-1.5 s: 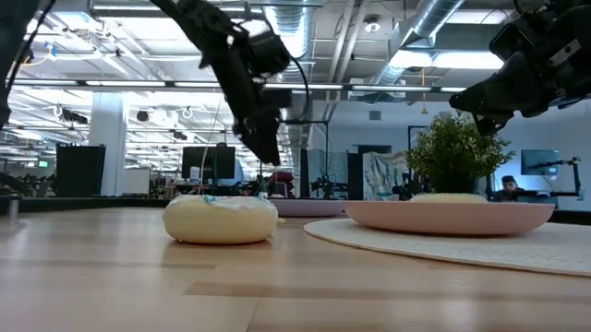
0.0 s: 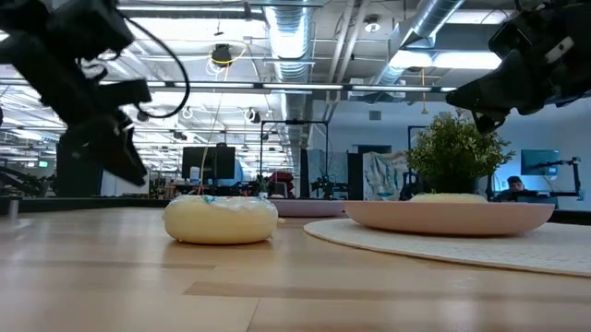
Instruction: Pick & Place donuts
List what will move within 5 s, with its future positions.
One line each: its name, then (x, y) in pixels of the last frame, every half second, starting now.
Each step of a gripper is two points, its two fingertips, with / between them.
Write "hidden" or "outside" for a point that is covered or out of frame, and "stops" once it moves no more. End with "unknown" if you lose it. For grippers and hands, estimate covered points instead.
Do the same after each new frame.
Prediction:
white-iced donut with blue drizzle: (221, 219) (221, 219) (221, 219) (221, 219) (222, 218) (223, 217) (295, 179) (367, 142) (380, 185) stops
robot's left gripper: (146, 176)/(143, 186) (159, 183)/(149, 193) (152, 199)/(138, 207) (148, 204)/(129, 208) (142, 209)/(119, 208) (147, 204)/(124, 206) (147, 205)/(124, 206) (142, 209)/(121, 208) stops
robot's right gripper: (445, 100)/(445, 100) (385, 67)/(385, 73) (287, 95)/(298, 107) (251, 161)/(274, 175) (243, 201)/(267, 211) (236, 217)/(255, 224) (249, 165)/(258, 172) (369, 148)/(373, 153) (384, 188)/(389, 191) stops

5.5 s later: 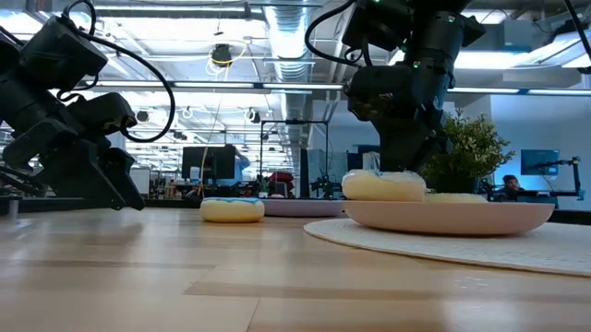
white-iced donut with blue drizzle: (383, 186) (383, 188) (384, 191) (384, 195) (384, 195) (385, 196) stops
robot's left gripper: (143, 208)/(123, 207) (143, 208)/(122, 207) (143, 208)/(122, 207) (143, 208)/(122, 207) (142, 209)/(120, 207) (143, 208)/(121, 206) (143, 208)/(121, 206) (146, 205)/(127, 200) (174, 173)/(162, 166) (153, 128)/(139, 116) (15, 166)/outside
robot's right gripper: (387, 189)/(392, 192) (389, 190)/(395, 193) (385, 189)/(397, 194) (387, 175)/(399, 182) (384, 166)/(392, 171) (388, 183)/(391, 184) (396, 193)/(397, 193) (402, 120)/(402, 121) (419, 127)/(419, 127) (419, 137)/(419, 138) (424, 146)/(424, 146)

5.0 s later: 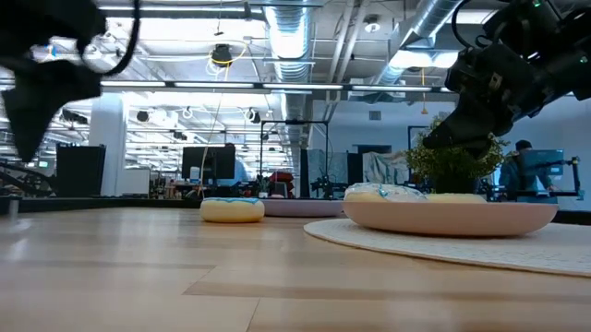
small white donut: hidden hidden hidden hidden hidden (13, 209) (135, 161) (259, 126) (293, 174) hidden hidden
robot's left gripper: (15, 166)/outside outside outside outside outside outside (143, 174)/(116, 170) (267, 121)/(273, 121) (294, 181)/(302, 183) (299, 210)/(307, 210) (300, 209)/(309, 210)

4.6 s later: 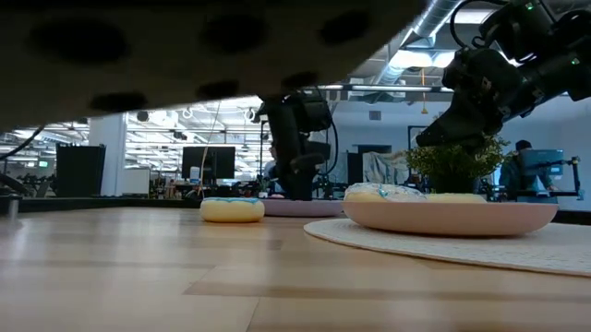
robot's left gripper: (301, 210)/(309, 210) (297, 203)/(306, 205) (311, 147)/(318, 139) (269, 137)/(272, 130) (206, 129)/(209, 125) (182, 152)/(185, 150) stops
robot's right gripper: (417, 143)/(417, 144) (417, 143)/(417, 144) (417, 143)/(417, 144) (419, 142)/(419, 143) (403, 146)/(405, 147) (394, 165)/(412, 166) (399, 204)/(422, 204) (401, 195)/(423, 195) (406, 212)/(422, 210) (408, 205)/(413, 205) (416, 170)/(421, 171)

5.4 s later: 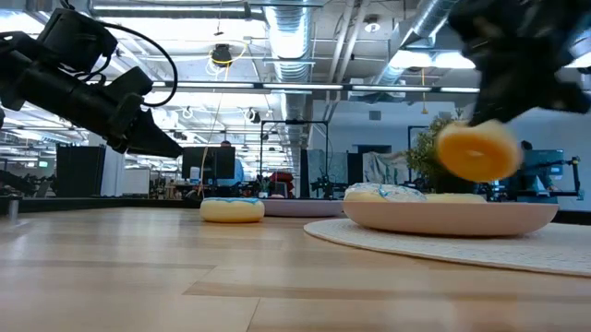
blue-iced donut: (478, 150) (502, 154) (503, 166) (492, 184) (485, 198) stops
robot's left gripper: (180, 154)/(184, 152) (178, 158)/(182, 155) (177, 160)/(181, 157) (177, 159)/(181, 157) (177, 159)/(181, 156) (177, 159)/(181, 156) (179, 157)/(183, 153) (177, 158)/(181, 156) (181, 151)/(185, 149) (218, 104)/(222, 101) (294, 125)/(302, 128)
robot's right gripper: (474, 131)/(479, 135) (509, 120)/(511, 121) (484, 155)/(487, 155) (473, 181)/(480, 181) (467, 186)/(486, 185) (462, 146)/(495, 143) (491, 107)/(510, 102) (463, 144)/(469, 148) (428, 148)/(430, 152) (434, 168)/(438, 171) (430, 162)/(432, 166)

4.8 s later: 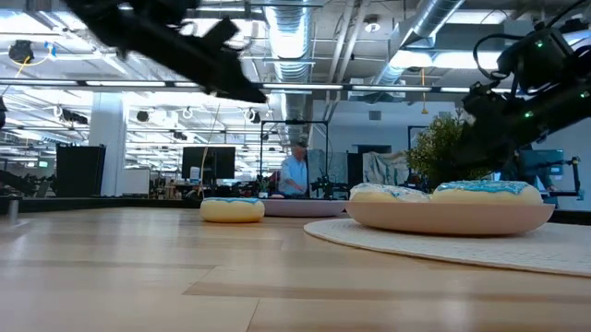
robot's left gripper: (262, 100)/(268, 101) (319, 146)/(334, 151) (356, 173)/(374, 179) (337, 182)/(359, 182) (343, 152)/(360, 146) (276, 138)/(288, 125) (184, 142)/(196, 132) (172, 145)/(184, 133) stops
robot's right gripper: (432, 166)/(434, 170) (430, 162)/(432, 166) (430, 162)/(432, 166) (428, 159)/(430, 163) (428, 158)/(431, 164) (425, 153)/(428, 159) (370, 107)/(382, 117) (345, 135)/(355, 137) (368, 180)/(366, 178) (364, 194)/(366, 194) (366, 212)/(375, 209)

